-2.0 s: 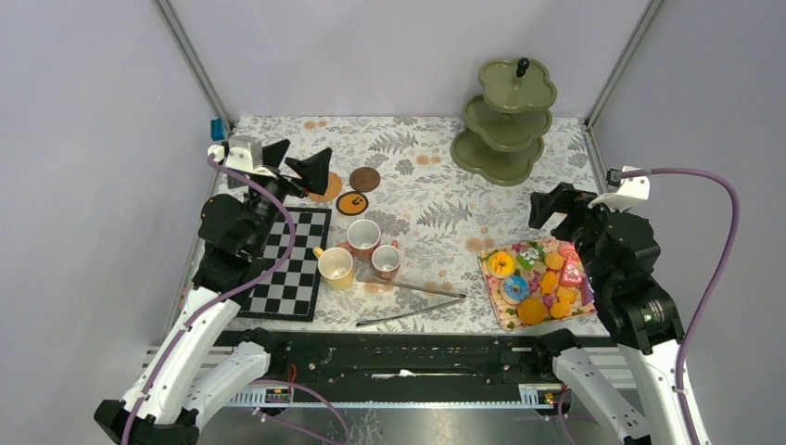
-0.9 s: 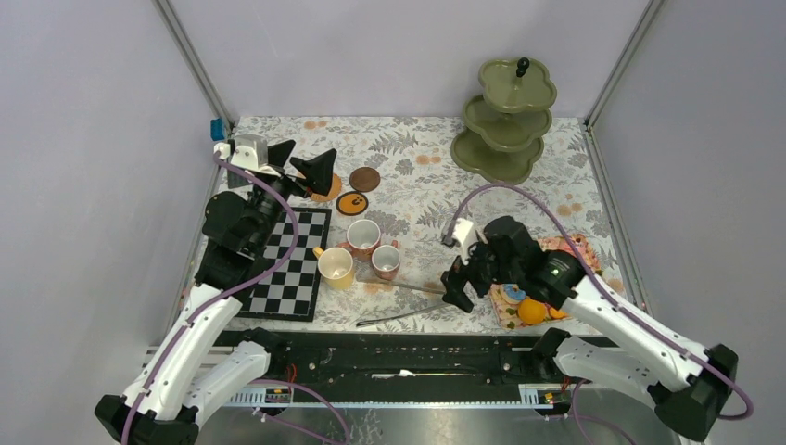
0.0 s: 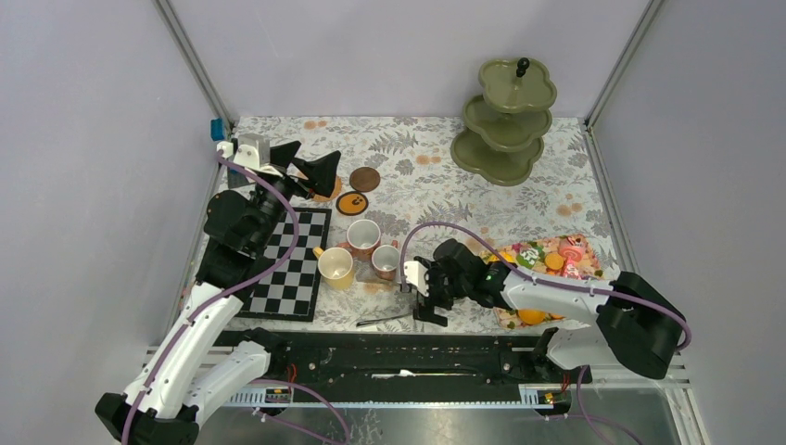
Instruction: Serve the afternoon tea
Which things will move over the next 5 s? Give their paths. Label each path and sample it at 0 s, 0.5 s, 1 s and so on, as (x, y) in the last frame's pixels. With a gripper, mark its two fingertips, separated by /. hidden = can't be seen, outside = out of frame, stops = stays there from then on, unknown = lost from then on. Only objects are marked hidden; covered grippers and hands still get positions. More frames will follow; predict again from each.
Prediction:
metal tongs: (409, 300) (409, 301) (409, 303) (408, 302) (406, 300) (412, 291) (436, 232) (440, 226) (430, 233) stops
robot's right gripper: (420, 319)/(420, 284) (416, 320)/(416, 287) (413, 320)/(413, 288) (414, 315)/(414, 289) (411, 309)/(412, 291) (414, 307)/(416, 290) (443, 256)/(457, 243) (444, 231)/(463, 227) (427, 245)/(452, 242) stops

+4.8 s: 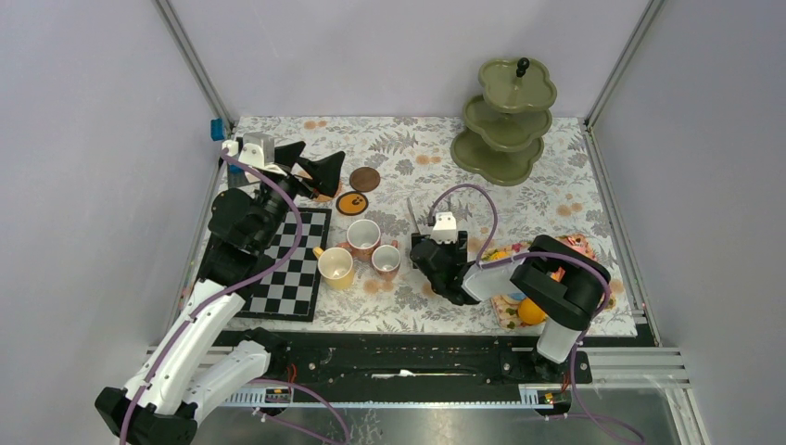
metal tongs: (426, 235) (434, 236) (452, 225) (484, 221) (518, 263) (526, 277) (523, 278) (521, 278) (524, 260) (528, 234) (528, 204)
green cake slice: hidden hidden hidden (529, 257) hidden hidden hidden hidden hidden hidden (532, 176)
robot's right gripper: (424, 247)/(453, 246) (434, 250)/(448, 247) (444, 241)/(459, 238) (489, 236)/(506, 237) (521, 259)/(539, 265) (522, 270)/(540, 278) (517, 276)/(535, 284) (515, 278)/(532, 285) (520, 278)/(533, 284) (515, 239)/(528, 244) (520, 211)/(532, 215)

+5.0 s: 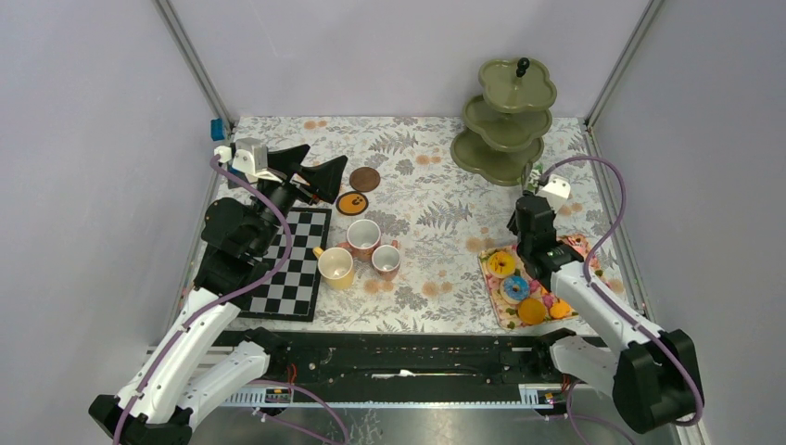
metal tongs: (528, 202) (524, 200) (523, 185) (520, 178) (521, 175) (522, 176) (533, 198) (548, 218) (559, 259) (561, 270) (560, 268)
green cake slice: (532, 176) (528, 175) (522, 159) (517, 156) hidden hidden (518, 155) stops
robot's left gripper: (309, 144)/(345, 154) (309, 144)/(344, 154) (309, 144)/(344, 154) (310, 144)/(345, 154) (312, 145)/(347, 154) (313, 145)/(347, 154) (313, 145)/(348, 154) (316, 145)/(350, 154) (339, 155)/(372, 168) (365, 172)/(399, 190) (372, 182)/(408, 201)
robot's right gripper: (521, 211)/(533, 215) (521, 208)/(533, 212) (518, 185)/(529, 188) (513, 179)/(523, 182) (517, 176)/(529, 180) (514, 176)/(532, 181) (523, 190)/(541, 197) (536, 225)/(555, 235) (552, 249)/(567, 264) (559, 254)/(575, 271) (560, 255)/(577, 273)

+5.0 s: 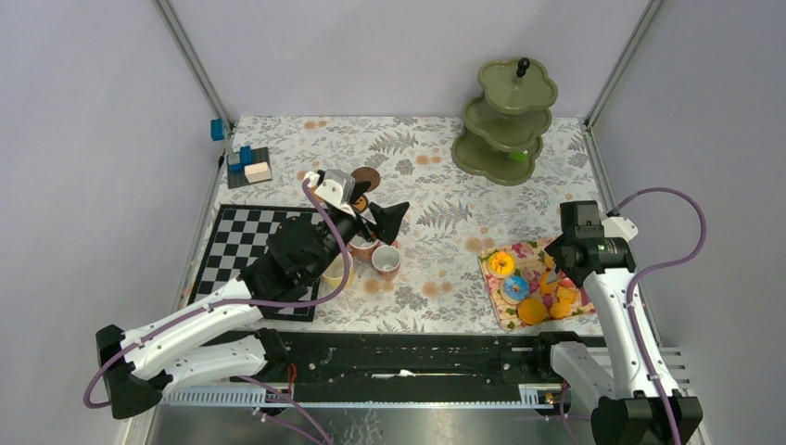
metal tongs: (560, 268) (559, 266) (561, 263) (549, 236) (531, 203) (528, 196) (525, 189) (524, 180) (530, 179) (544, 190) (531, 234)
pink cake roll: hidden hidden hidden hidden (520, 174) (519, 169) (518, 164) (518, 156) (526, 151) stops
robot's right gripper: (559, 255)/(575, 273) (556, 256)/(568, 270) (559, 261)/(568, 270) (548, 237)/(558, 244) (524, 206)/(534, 210) (521, 195)/(530, 199) (518, 191)/(527, 194) (520, 178)/(529, 181) (519, 178)/(536, 184) (538, 196)/(559, 204) (542, 233)/(562, 245)

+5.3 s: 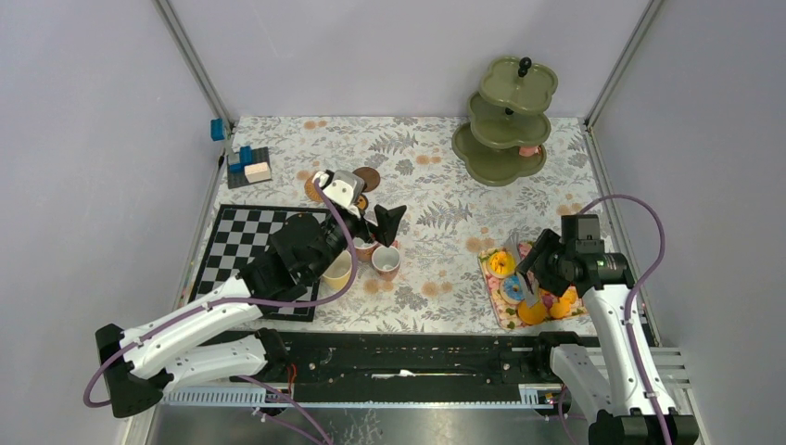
metal tongs: (521, 266) (540, 273) (561, 277) (568, 283) (567, 284) (568, 284) (571, 281) (565, 262) (554, 238) (534, 204) (522, 181)
red cake slice: hidden hidden hidden hidden hidden hidden hidden hidden (544, 209) (523, 178) (508, 160)
robot's left gripper: (368, 184)/(405, 205) (370, 183)/(407, 203) (372, 186)/(409, 207) (373, 187)/(410, 209) (372, 187)/(409, 209) (373, 188)/(410, 209) (373, 188)/(410, 210) (385, 192)/(421, 213) (395, 187)/(431, 208) (377, 183)/(415, 205) (370, 183)/(408, 205)
robot's right gripper: (518, 268)/(537, 282) (533, 271)/(554, 285) (557, 275)/(578, 290) (556, 280)/(577, 295) (554, 279)/(573, 294) (562, 282)/(574, 292) (567, 277)/(578, 285) (566, 270)/(576, 278) (548, 246)/(558, 252) (522, 204)/(531, 209) (517, 181)/(526, 186)

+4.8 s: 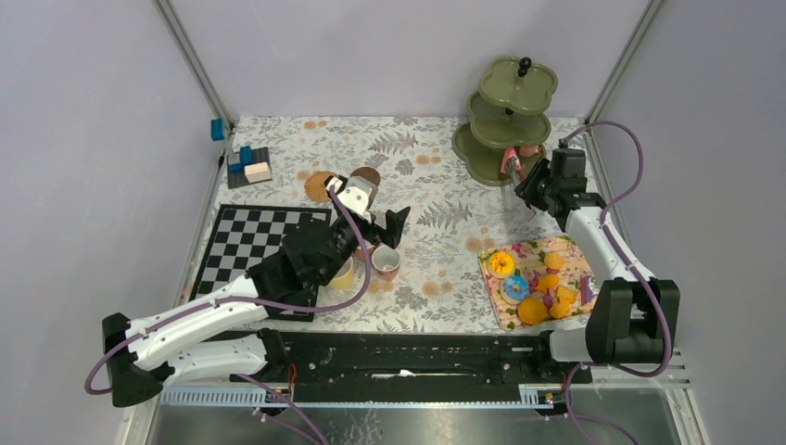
metal tongs: (523, 182) (520, 179) (518, 179) (522, 178) (542, 225) (570, 262) (575, 281) (567, 282) (561, 279) (561, 282) (560, 289)
robot's left gripper: (371, 184)/(409, 206) (369, 182)/(408, 204) (369, 182)/(408, 204) (369, 182)/(408, 204) (371, 183)/(410, 205) (387, 197)/(423, 222) (388, 201)/(424, 228) (391, 207)/(427, 237) stops
robot's right gripper: (518, 189)/(527, 194) (514, 183)/(523, 187) (511, 181)/(523, 189) (514, 179)/(529, 187) (537, 226)/(553, 236) (576, 253)/(590, 269) (583, 270)/(595, 289) (568, 274)/(580, 294) (550, 265)/(563, 284) (557, 265)/(574, 285) (557, 274)/(575, 294)

